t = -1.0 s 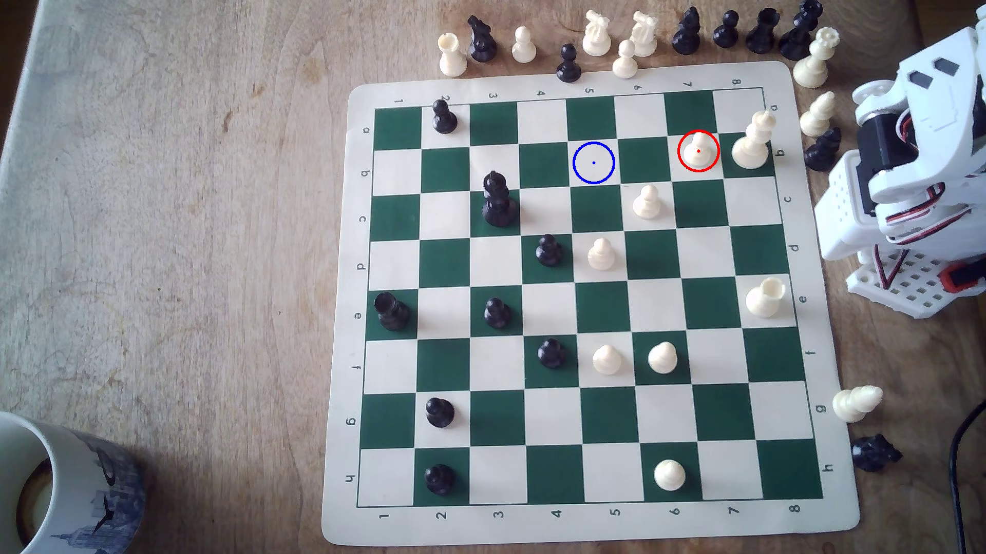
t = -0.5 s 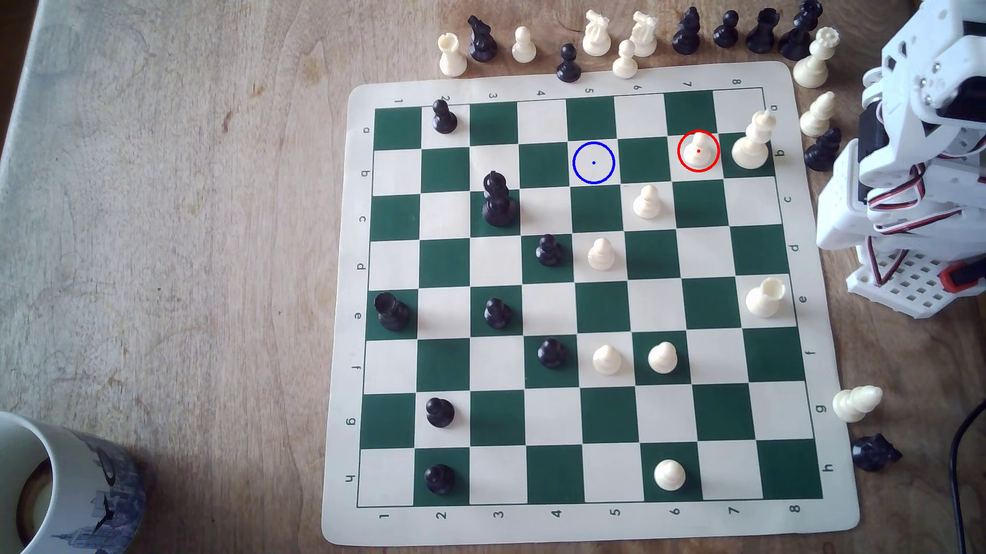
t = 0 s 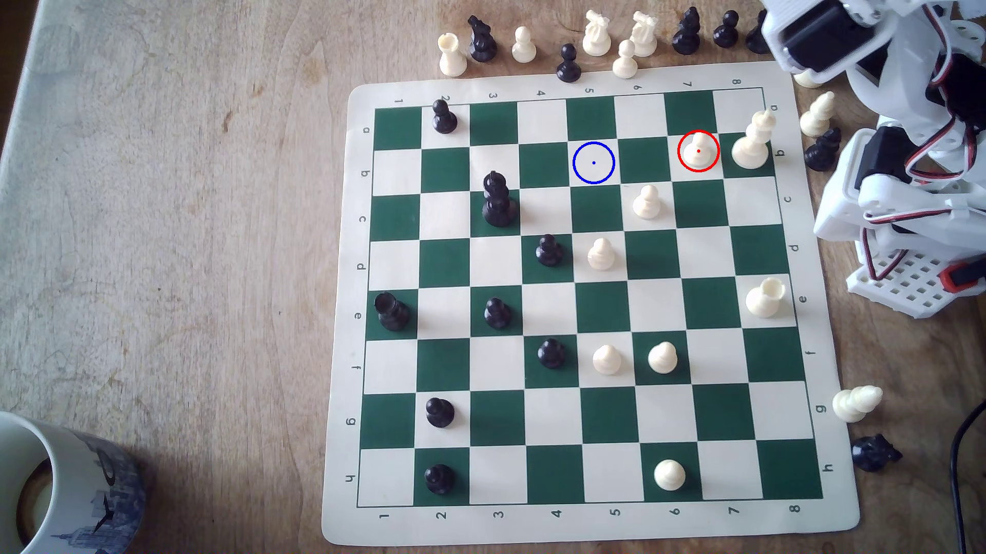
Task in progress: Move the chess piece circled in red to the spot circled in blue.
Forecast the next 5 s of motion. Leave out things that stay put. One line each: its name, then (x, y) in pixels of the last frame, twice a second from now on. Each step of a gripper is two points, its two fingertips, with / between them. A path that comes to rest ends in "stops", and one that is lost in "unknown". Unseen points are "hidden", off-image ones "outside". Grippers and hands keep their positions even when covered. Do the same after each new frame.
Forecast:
white pawn: (698, 149) (698, 149) (698, 149) (698, 149) (698, 149) (698, 149) (698, 149) (698, 149) (698, 149) (698, 149) (672, 113)
gripper: outside outside (690, 83)/(706, 67) (714, 97)/(734, 76) (695, 128)/(709, 111) (691, 134)/(707, 113) (681, 146)/(696, 124) (681, 156)/(695, 136) (679, 154)/(686, 145) (680, 154)/(685, 148) (666, 113)/(671, 106)

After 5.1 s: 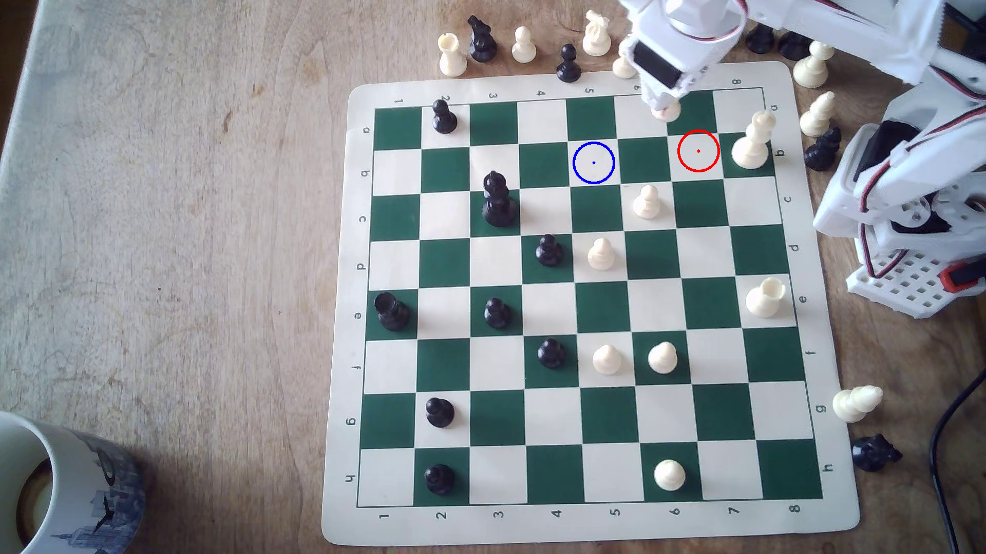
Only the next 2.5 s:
white pawn: (666, 105) (598, 129) (595, 157) stops
gripper: (657, 112)/(661, 104) (591, 145)/(595, 137) (578, 167)/(582, 160) stops

